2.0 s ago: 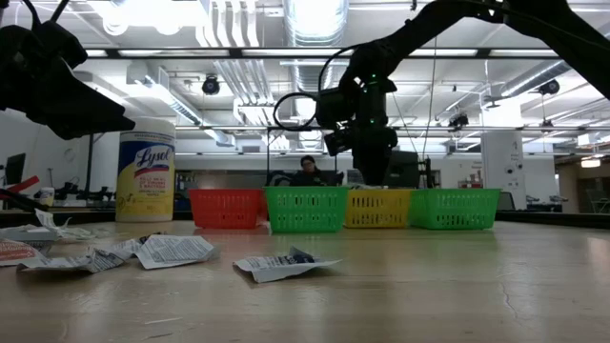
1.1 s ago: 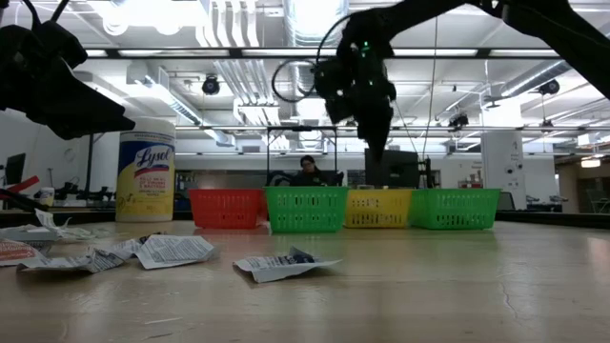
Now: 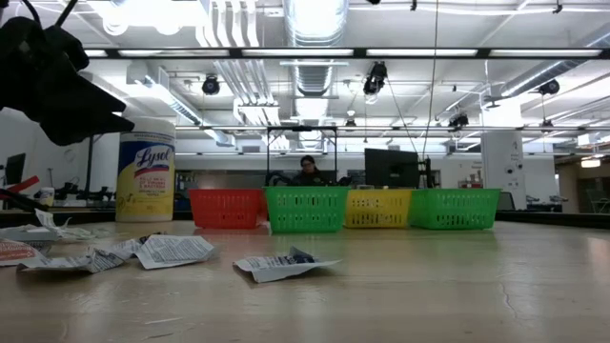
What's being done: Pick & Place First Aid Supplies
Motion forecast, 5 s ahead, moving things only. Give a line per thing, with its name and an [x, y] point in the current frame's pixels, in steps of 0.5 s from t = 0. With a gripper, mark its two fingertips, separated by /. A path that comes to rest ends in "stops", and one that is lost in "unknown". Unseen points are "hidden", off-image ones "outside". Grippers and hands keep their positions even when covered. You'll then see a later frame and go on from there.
white and blue printed packet: [284, 266] [284, 266] [284, 266] [284, 266] [284, 266] [284, 266] [285, 266] [286, 265] [287, 264] [286, 259] [303, 194]
robot's left gripper: [125, 126]/[119, 112] [112, 121]/[96, 101] [95, 102]/[66, 78] [95, 103]/[65, 81] [91, 102]/[58, 80] [90, 102]/[57, 80] [90, 102]/[57, 80] [90, 102]/[57, 80] [90, 102]/[57, 80] [89, 107]/[56, 86] [89, 108]/[56, 87]
robot's right gripper: outside outside outside outside [285, 54]/[291, 75] [271, 101]/[285, 126] [287, 183]/[300, 196] [298, 250]/[307, 254] [303, 273]/[308, 272] [307, 275]/[307, 275] [321, 194]/[321, 194]

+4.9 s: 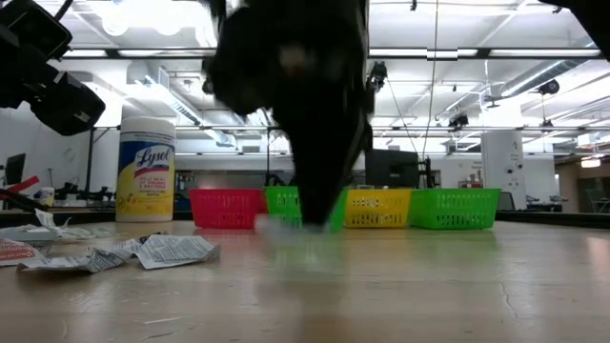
white and blue printed packet: [294, 230] [338, 51] hidden hidden [329, 44] [338, 84] [353, 110] [371, 134] [369, 159] [372, 187] [372, 192]
robot's left gripper: [89, 108]/[56, 87] [89, 107]/[56, 86] [89, 110]/[56, 89] [92, 105]/[59, 82] [97, 82]/[63, 57] [103, 71]/[69, 48] [106, 82]/[74, 61] [109, 83]/[78, 63] stops
robot's right gripper: [316, 230]/[316, 230] [352, 68]/[352, 68] outside [355, 2]/[355, 2] [337, 47]/[337, 47] [344, 86]/[344, 86] [359, 110]/[359, 110] [375, 130]/[375, 130] [372, 157]/[372, 157] [378, 187]/[378, 187] [374, 199]/[374, 199]

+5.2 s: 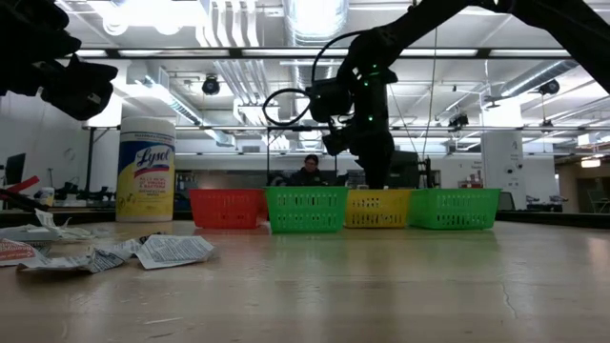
robot's left gripper: [109, 79]/[79, 58] [109, 78]/[79, 58] [109, 78]/[79, 57] [109, 78]/[78, 57] [108, 78]/[77, 56] [107, 78]/[76, 55] [107, 79]/[76, 54] [106, 79]/[76, 54] [96, 76]/[63, 46] stops
robot's right gripper: [375, 202]/[375, 202] [376, 202]/[377, 202] [384, 178]/[385, 178] [357, 123]/[358, 125] [332, 65]/[333, 68] [336, 35]/[336, 38] outside outside outside outside outside

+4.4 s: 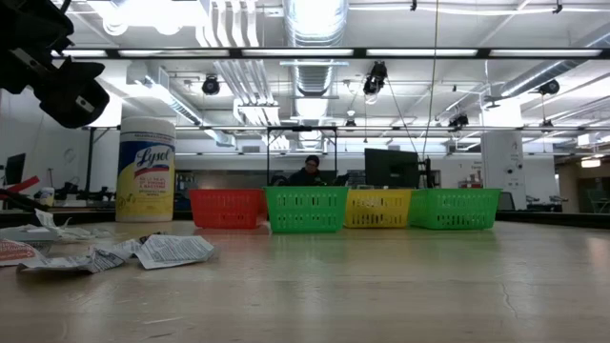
white printed packet: [174, 252] [174, 252] [174, 252] [174, 252] [200, 249] [261, 247] [359, 246] [383, 243] stops
robot's right gripper: outside outside [142, 76]/[144, 83] [175, 188]/[176, 191] [210, 251]/[210, 251] [293, 263]/[291, 262] [392, 253]/[387, 252] [401, 180]/[397, 181] [390, 161]/[389, 165] [404, 178]/[402, 184] [425, 214]/[424, 213]

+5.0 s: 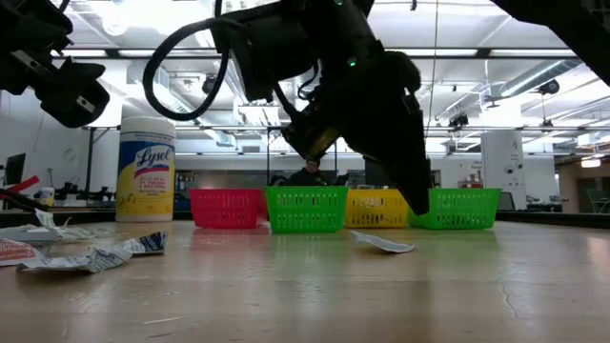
white printed packet: [383, 243] [384, 244] [385, 245] [385, 245] [385, 245] [385, 245] [376, 242] [356, 237] stops
robot's right gripper: [425, 214]/[424, 213] [379, 226]/[387, 225] [391, 248]/[399, 244] [399, 266]/[407, 263] [398, 265]/[400, 264] [395, 264]/[395, 264] [382, 259]/[382, 259] [362, 235]/[363, 235] [378, 231]/[380, 230] [391, 223]/[400, 220] [378, 227]/[392, 222]

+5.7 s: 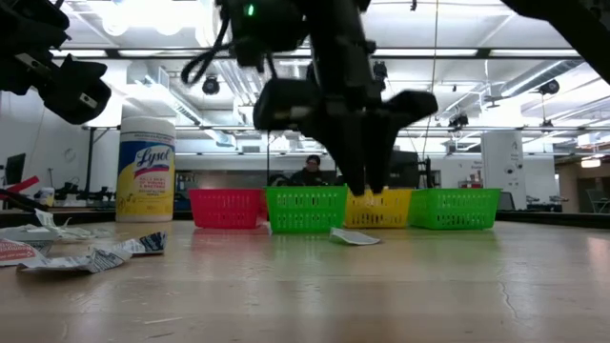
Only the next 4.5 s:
robot's right gripper: [363, 198]/[378, 196] [381, 179]/[392, 177] [420, 133]/[429, 132] [416, 161]/[429, 164] [385, 193]/[399, 197] [383, 230]/[398, 234] [377, 225]/[391, 229] [373, 231]/[387, 234] [372, 244]/[386, 248] [377, 247]/[383, 249]

